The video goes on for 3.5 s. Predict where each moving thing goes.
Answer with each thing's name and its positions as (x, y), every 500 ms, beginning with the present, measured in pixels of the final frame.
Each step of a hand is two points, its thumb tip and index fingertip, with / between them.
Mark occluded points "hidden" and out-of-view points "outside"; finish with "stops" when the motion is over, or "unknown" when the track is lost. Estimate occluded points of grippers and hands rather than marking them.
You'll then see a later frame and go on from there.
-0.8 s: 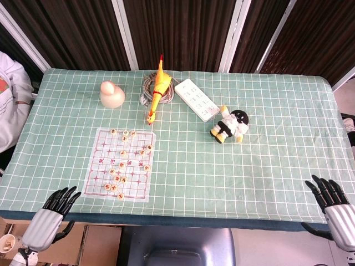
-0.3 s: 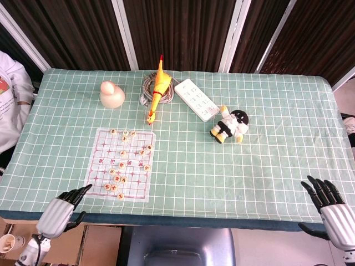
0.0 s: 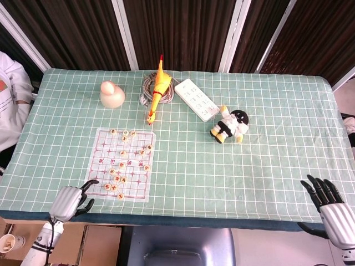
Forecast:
round wooden chess piece with red character: (108, 187) (108, 187) (108, 187) (108, 187) (108, 187) (107, 191) (108, 194) (109, 194)
left robot hand: (93, 199)/(99, 182) (101, 194)/(106, 181) (106, 191)/(109, 181) (106, 191)/(110, 182) (108, 192)/(110, 184) (106, 195)/(109, 188) (107, 198)/(111, 190) (106, 198)/(111, 186)

